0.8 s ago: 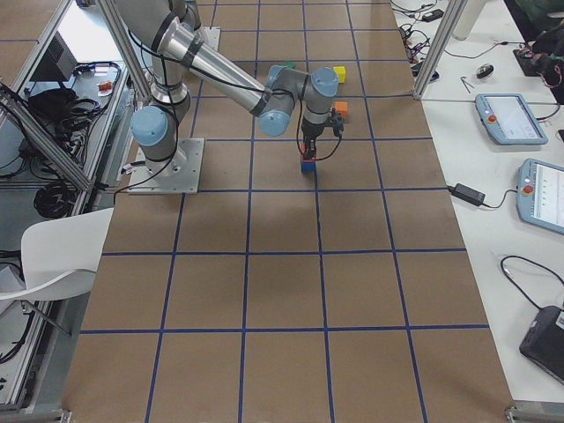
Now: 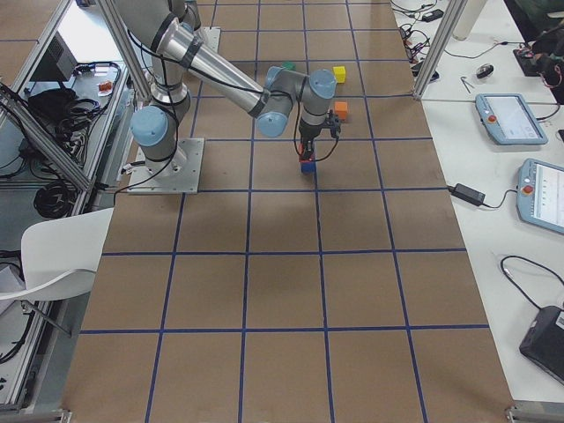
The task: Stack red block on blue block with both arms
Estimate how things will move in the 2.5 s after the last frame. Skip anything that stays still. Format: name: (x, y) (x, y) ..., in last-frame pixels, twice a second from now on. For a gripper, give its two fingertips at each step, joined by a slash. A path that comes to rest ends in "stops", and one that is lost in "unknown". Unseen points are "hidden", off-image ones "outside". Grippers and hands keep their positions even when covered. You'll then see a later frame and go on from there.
robot gripper: (307, 157)/(307, 149) (307, 161)/(307, 147) (308, 148)/(309, 134) (307, 129)/(308, 115) (303, 106)/(304, 93) (300, 88)/(301, 76)

